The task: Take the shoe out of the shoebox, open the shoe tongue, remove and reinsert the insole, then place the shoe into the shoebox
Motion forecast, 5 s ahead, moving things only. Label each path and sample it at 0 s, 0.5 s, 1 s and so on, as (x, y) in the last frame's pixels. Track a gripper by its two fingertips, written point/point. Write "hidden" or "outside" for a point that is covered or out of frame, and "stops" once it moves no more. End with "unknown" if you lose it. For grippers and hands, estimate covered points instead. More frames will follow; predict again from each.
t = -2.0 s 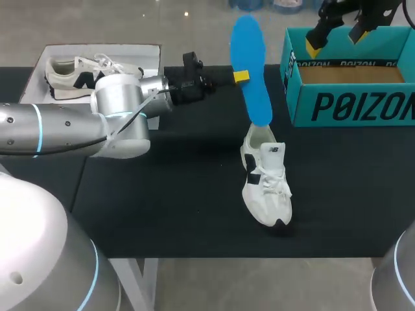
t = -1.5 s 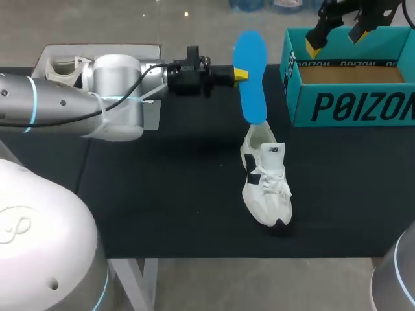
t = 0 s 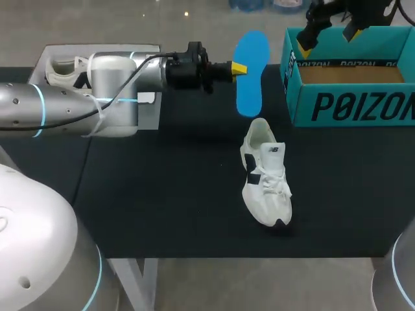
blue and black insole: (251, 72) (251, 72) (251, 72) (253, 73) (253, 79) (250, 83) (252, 73) (254, 64) (261, 59) (264, 64) (267, 53)
left gripper: (247, 70)/(246, 73) (247, 70)/(246, 73) (247, 70)/(246, 73) (249, 71)/(248, 74) (249, 80)/(248, 83) (246, 88)/(245, 90) (247, 79)/(247, 81) (249, 69)/(248, 71) (253, 67)/(252, 67) (255, 74)/(254, 72) (258, 61)/(256, 59)
right gripper: (305, 58)/(348, 42) (255, 62)/(300, 45) (265, 60)/(310, 47) stops

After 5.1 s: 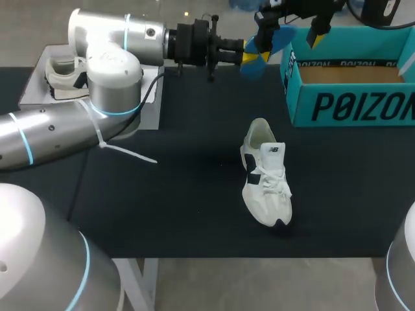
blue and black insole: (267, 50) (268, 65) (265, 82) (266, 82) (265, 89) (257, 94) (259, 91) stops
left gripper: (258, 57)/(257, 55) (257, 64)/(260, 60) (259, 73)/(260, 71) (259, 74)/(259, 72) (259, 80)/(260, 78) (252, 86)/(252, 84) (254, 83)/(255, 81) stops
right gripper: (267, 62)/(312, 49) (267, 62)/(312, 49) (267, 62)/(312, 49) (267, 62)/(312, 49) (267, 62)/(312, 49) (267, 62)/(312, 49) (267, 62)/(312, 49) (281, 63)/(324, 56) (293, 66)/(326, 68) (298, 69)/(314, 80) (291, 72)/(303, 84)

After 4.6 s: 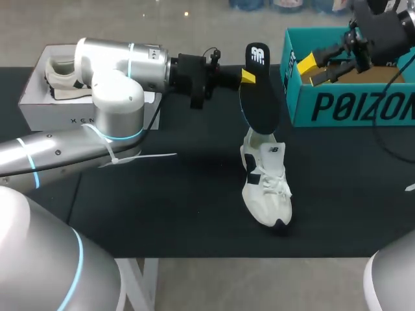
left gripper: (255, 82)/(255, 80) (255, 82)/(255, 80) (255, 82)/(255, 80) (255, 82)/(255, 80) (255, 82)/(255, 80) (254, 82)/(255, 79) (246, 90)/(249, 81) (232, 104)/(240, 84) (218, 119)/(230, 87) (209, 128)/(223, 91) (199, 135)/(213, 98)
right gripper: (299, 70)/(311, 82) (289, 72)/(301, 84) (279, 76)/(290, 88) (269, 79)/(278, 92) (264, 85)/(270, 93) (262, 88)/(265, 91) (263, 89)/(264, 91) (265, 90)/(266, 92) stops

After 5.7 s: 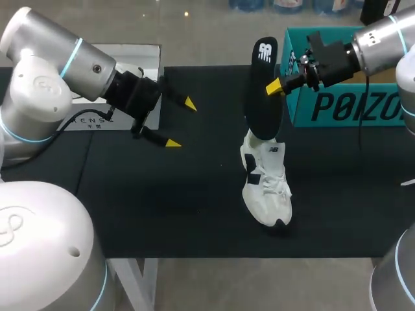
blue and black insole: (264, 90) (256, 91) (245, 88) (244, 87) (249, 96) (251, 102) (250, 91) (253, 82) (262, 86) (265, 95) (266, 105)
right gripper: (267, 91)/(268, 93) (259, 93)/(260, 95) (248, 92)/(249, 94) (248, 90)/(249, 92) (253, 99)/(254, 101) (254, 106)/(255, 108) (254, 95)/(255, 97) (257, 87)/(258, 89) (265, 90)/(267, 92) (268, 100)/(269, 102) (269, 111)/(270, 113)

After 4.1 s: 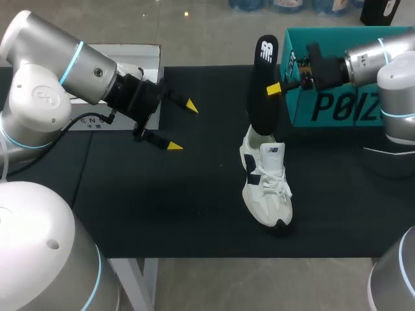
blue and black insole: (264, 87) (265, 97) (267, 108) (268, 117) (263, 135) (263, 136) (263, 136) (264, 146) (264, 154) (264, 155) (264, 161)
right gripper: (267, 91)/(268, 93) (268, 102)/(269, 104) (269, 113)/(270, 115) (270, 122)/(271, 124) (265, 140)/(266, 142) (261, 137)/(265, 142) (261, 126)/(263, 130) (263, 139)/(265, 141) (258, 140)/(260, 142) (261, 134)/(263, 136) (262, 139)/(263, 141)

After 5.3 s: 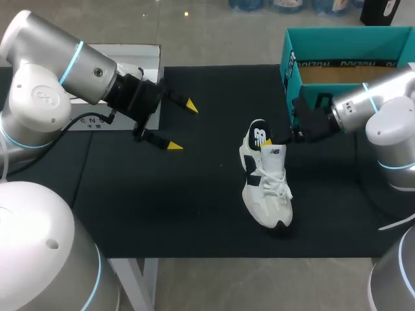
right gripper: (261, 147)/(263, 149) (259, 137)/(261, 140) (259, 141)/(261, 144) (259, 145)/(261, 148) (257, 141)/(260, 143) (259, 129)/(269, 132) (259, 123)/(278, 127) (258, 129)/(281, 133) (262, 137)/(274, 138) (269, 139)/(272, 139) (272, 139)/(274, 139)

